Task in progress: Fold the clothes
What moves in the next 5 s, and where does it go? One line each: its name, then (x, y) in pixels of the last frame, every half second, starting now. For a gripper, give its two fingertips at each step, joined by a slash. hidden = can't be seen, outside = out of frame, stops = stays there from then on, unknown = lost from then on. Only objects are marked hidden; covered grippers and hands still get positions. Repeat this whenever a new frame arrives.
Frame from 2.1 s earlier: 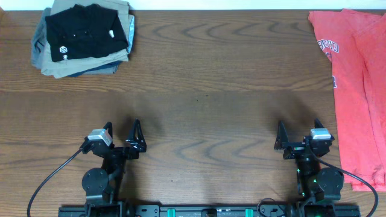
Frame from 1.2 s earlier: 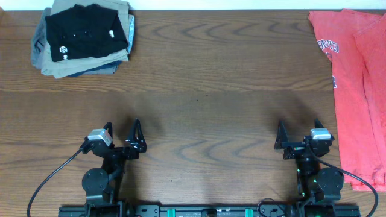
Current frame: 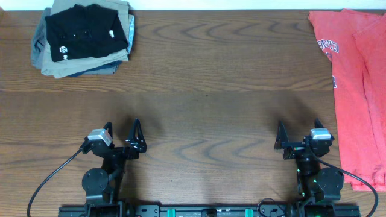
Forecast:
robot's right gripper: (281, 122)/(314, 120) (279, 122)/(310, 120) (267, 128)/(283, 120) (278, 126)/(301, 109) (311, 34)/(349, 40) (339, 33)/(373, 42) (372, 66)/outside (370, 88)/outside (365, 87)/(382, 93) (363, 86)/(378, 92) (369, 88)/(369, 88)

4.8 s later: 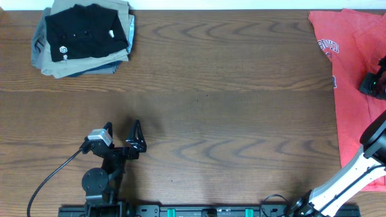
red t-shirt: (363, 96) (363, 96) (362, 80) (310, 71) (236, 82) (221, 84) stops
robot's right gripper: (366, 87)/(371, 89) (369, 89)/(369, 89) (349, 56)/(349, 56) (219, 59)/(219, 59) (165, 118)/(169, 116) (209, 88)/(237, 83) (238, 91)/(266, 92) (232, 96)/(257, 104) (227, 102)/(246, 108) (230, 102)/(246, 108) (234, 101)/(246, 105)

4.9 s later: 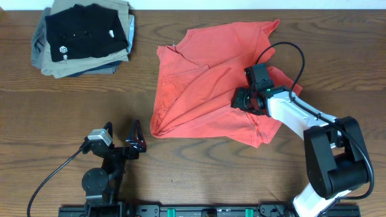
robot's left gripper: (111, 125)/(138, 123) (111, 125)/(138, 123) (111, 125)/(138, 123) (111, 125)/(138, 123) (117, 124)/(140, 124) (125, 124)/(146, 126) (122, 121)/(143, 124) (125, 115)/(147, 115) (149, 84)/(175, 86) (156, 81)/(180, 83) (163, 83)/(182, 85)
robot's right gripper: (233, 101)/(246, 105) (237, 101)/(243, 103) (241, 102)/(241, 102) (242, 101)/(242, 101) (242, 99)/(242, 99) stops

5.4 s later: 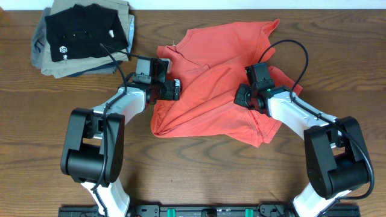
red t-shirt: (221, 84) (221, 84) (221, 84) (222, 84) (224, 84) (211, 92) (197, 107) (214, 120) (229, 61) (239, 60) (247, 76)
robot's left gripper: (164, 85)/(183, 88) (166, 82)/(182, 84) (169, 84)/(178, 85) (171, 72)/(171, 72) (164, 67)/(164, 67) (107, 76)/(108, 76) (74, 107)/(75, 107) (115, 73)/(116, 73) (148, 2)/(149, 2) outside (146, 57)/(146, 58)
robot's right gripper: (242, 98)/(243, 98) (243, 98)/(243, 98) (243, 97)/(243, 98) (243, 98)/(243, 98) (245, 102)/(245, 102) (283, 88)/(283, 88) (351, 97)/(351, 97) (332, 61)/(332, 61) (323, 11)/(323, 11) outside (358, 63)/(358, 63)

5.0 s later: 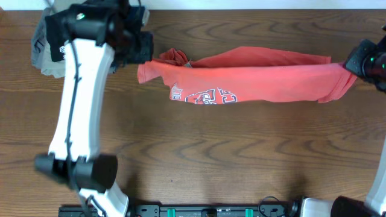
red t-shirt: (247, 76) (243, 90) (245, 74) (251, 37) (248, 40) (240, 68) (251, 87) (242, 106) (235, 118) stops
robot's left gripper: (146, 57)/(146, 58) (125, 79)/(126, 79) outside outside (149, 36)/(150, 36) (140, 43)/(140, 43) (142, 85)/(143, 85) (127, 133)/(128, 133) (115, 149)/(140, 147) (143, 105)/(155, 104) (164, 108)/(164, 108)
robot's right gripper: (358, 63)/(358, 63) (352, 69)/(352, 69) (333, 12)/(333, 12) outside (369, 48)/(369, 48) (369, 68)/(369, 68) (371, 102)/(371, 102) (355, 133)/(355, 133) (349, 119)/(373, 138) (344, 113)/(354, 122) (321, 115)/(325, 118)

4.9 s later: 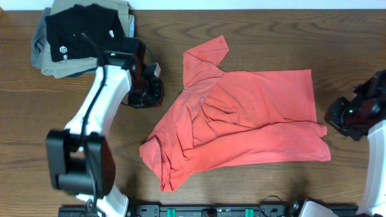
red t-shirt: (235, 118) (235, 118) (235, 118) (234, 118) (227, 118) (212, 116) (208, 116) (207, 116) (207, 116) (209, 115) (214, 116)
robot's left gripper: (162, 105)/(162, 105) (168, 117)/(169, 117) (173, 114)/(174, 114) (172, 116)/(173, 115) (153, 116)/(153, 116) (125, 123)/(126, 123) (103, 112)/(106, 111) (94, 116)/(114, 104) stops
robot's right gripper: (326, 117)/(329, 120) (305, 110)/(310, 114) (296, 114)/(300, 116) (295, 115)/(295, 115) (293, 116)/(293, 116) (293, 115)/(293, 115) (286, 110)/(286, 110) (284, 110)/(284, 110) (287, 111)/(287, 111) (288, 108)/(288, 108) (316, 115)/(316, 115)

